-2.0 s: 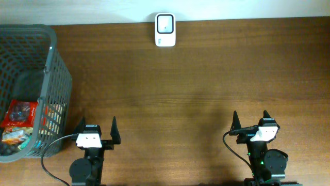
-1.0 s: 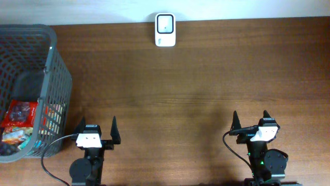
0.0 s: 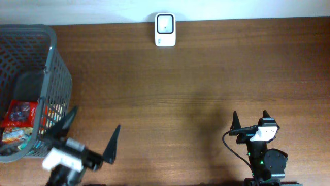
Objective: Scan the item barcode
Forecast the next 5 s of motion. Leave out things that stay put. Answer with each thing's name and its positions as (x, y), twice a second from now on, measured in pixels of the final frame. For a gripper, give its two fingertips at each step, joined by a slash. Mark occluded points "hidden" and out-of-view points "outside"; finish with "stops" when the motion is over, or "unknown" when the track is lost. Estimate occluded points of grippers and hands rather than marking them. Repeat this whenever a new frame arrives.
red Hacks candy packet: (20, 114) hidden (20, 114) (20, 114) (16, 104) (5, 80) (67, 35) (159, 58) (184, 80) (186, 83) (186, 83)
left gripper: (77, 106)/(120, 125) (85, 59)/(88, 85) outside (9, 101)/(18, 102) (15, 96)/(21, 94) (4, 72)/(8, 71) (64, 32)/(69, 36) (156, 57)/(162, 60) (177, 64)/(189, 67) (49, 26)/(67, 31) outside

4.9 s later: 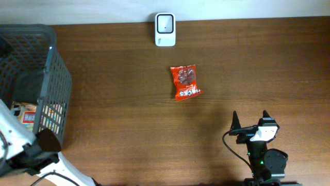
yellow snack bag: (21, 121) (21, 121) (32, 103) (59, 57) (129, 63) (163, 76) (165, 85) stops
left gripper: outside outside (28, 90)/(41, 92) (54, 58)/(63, 63) (125, 60)/(132, 63) (160, 73)/(166, 75) (141, 72)/(152, 76) (40, 54)/(51, 55) (8, 84)/(20, 82) (13, 119)/(25, 116) (17, 112)/(28, 110)

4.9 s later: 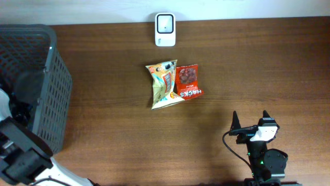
small orange pack: hidden (51, 37) hidden (144, 83) (144, 83) (144, 83) (144, 83) (144, 83) (144, 83) (144, 83) hidden
small teal pack: hidden hidden (29, 144) (29, 144) (29, 144) hidden hidden hidden hidden (138, 80) (142, 104)
left gripper: (10, 129)/(22, 126) (44, 44)/(56, 47) (138, 80)/(151, 84) (137, 67)/(153, 71) (16, 69)/(29, 65) (7, 97)/(22, 94) (15, 123)/(30, 123) (19, 126)/(30, 125) (41, 96)/(50, 100) (133, 83)/(139, 90) (128, 96)/(135, 106)

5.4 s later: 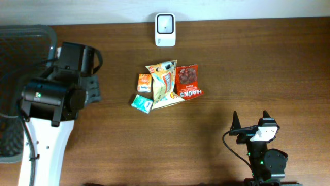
red Hacks candy packet: (188, 82) (188, 82) (188, 82) (188, 82) (188, 82) (188, 82) (188, 82) (188, 82) (188, 82) (188, 82) (195, 89)
left gripper: (82, 88)/(90, 101) (80, 101)/(89, 114) (65, 100)/(73, 112) (49, 98)/(57, 111) (116, 86)/(116, 107) (135, 79)/(137, 96) (123, 72)/(125, 88) stops
right gripper: (235, 111)/(265, 110) (235, 111)/(265, 110) (235, 111)/(265, 110) (235, 111)/(265, 110) (235, 111)/(265, 110) (235, 111)/(265, 110) (220, 119)/(244, 107) (194, 100)/(203, 89) (184, 91)/(186, 81) (188, 90)/(188, 80) (203, 85)/(203, 76)

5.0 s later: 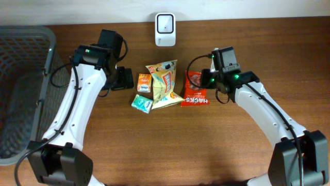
red Hacks candy packet: (195, 89) (196, 89) (196, 90) (197, 92) (198, 95) (199, 97) (199, 97) (195, 89) (191, 67) (181, 50) (171, 33)
yellow snack bag: (164, 85) (164, 85) (164, 85) (164, 85) (164, 85) (164, 85) (164, 85) (163, 83) (159, 77) stops
right gripper: (203, 85)/(203, 76) (200, 88)/(201, 79) (199, 91)/(201, 83) (202, 90)/(203, 82) (200, 89)/(201, 81) (203, 91)/(204, 82) (203, 94)/(204, 87) (200, 91)/(201, 88) (199, 70)/(199, 68) (187, 57)/(188, 54) (175, 43)/(176, 40)

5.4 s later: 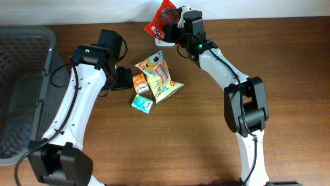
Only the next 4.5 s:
red Hacks candy packet: (163, 20) (181, 14) (216, 29) (263, 57) (310, 85) (320, 90) stops
right gripper: (166, 32)/(167, 29) (185, 22)/(186, 19) (218, 27)/(217, 21) (260, 41)/(257, 31) (302, 55)/(297, 40) (263, 63)/(258, 49) (204, 70)/(200, 57) (163, 76)/(160, 64) (161, 81)/(159, 69) (161, 85)/(158, 73)

